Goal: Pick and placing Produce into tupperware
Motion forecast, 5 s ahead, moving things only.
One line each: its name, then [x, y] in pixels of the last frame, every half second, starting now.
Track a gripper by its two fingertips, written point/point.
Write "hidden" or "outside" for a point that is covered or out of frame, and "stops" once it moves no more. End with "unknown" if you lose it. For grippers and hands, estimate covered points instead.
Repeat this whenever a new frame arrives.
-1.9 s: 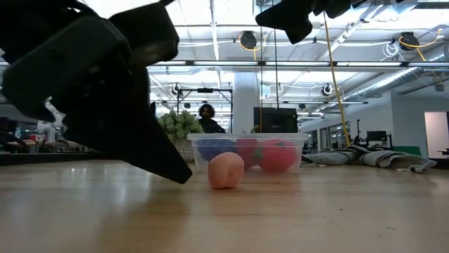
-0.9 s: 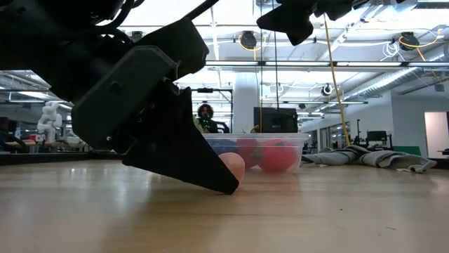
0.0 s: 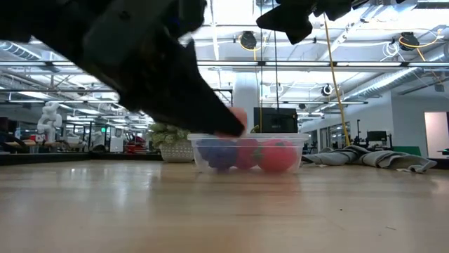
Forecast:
pink peach: [230, 123] [200, 78] [220, 110] [220, 134] [220, 134] [221, 135] [223, 134] [224, 134] hidden hidden hidden
robot's left gripper: [236, 137]/[243, 135] [204, 86]/[209, 87] [222, 116]/[228, 116] [222, 129]/[228, 129] [220, 130]/[227, 129] [222, 128]/[230, 128] [224, 134]/[231, 134] [223, 136]/[233, 136] [229, 92]/[239, 89] [150, 54]/[157, 49] [101, 1]/outside
robot's right gripper: outside/[258, 24] outside/[257, 6] outside/[262, 11] outside/[262, 12] outside/[263, 13] outside/[263, 13] outside/[263, 13] outside/[263, 13] outside/[263, 15] outside/[264, 8] outside

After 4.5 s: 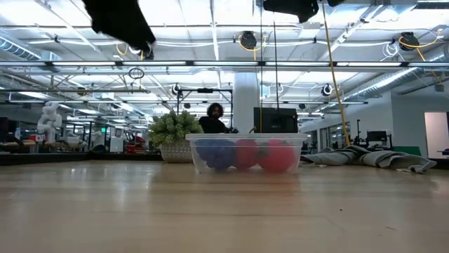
robot's left gripper: [150, 54]/[157, 49] [101, 1]/outside [99, 69]/[99, 59] [128, 95]/[133, 90] [114, 73]/[115, 63] [118, 75]/[115, 68] [123, 74]/[119, 66] [118, 59]/[114, 50] [110, 59]/[105, 50] [110, 66]/[104, 58] [109, 67]/[105, 59]
robot's right gripper: outside/[264, 8] outside [331, 24]/[322, 38] [318, 51]/[316, 60] [343, 28]/[337, 40] [368, 27]/[352, 42] [370, 16]/[354, 32] [371, 16]/[355, 32] [361, 24]/[347, 38] [355, 38]/[344, 51] [352, 51]/[342, 62]

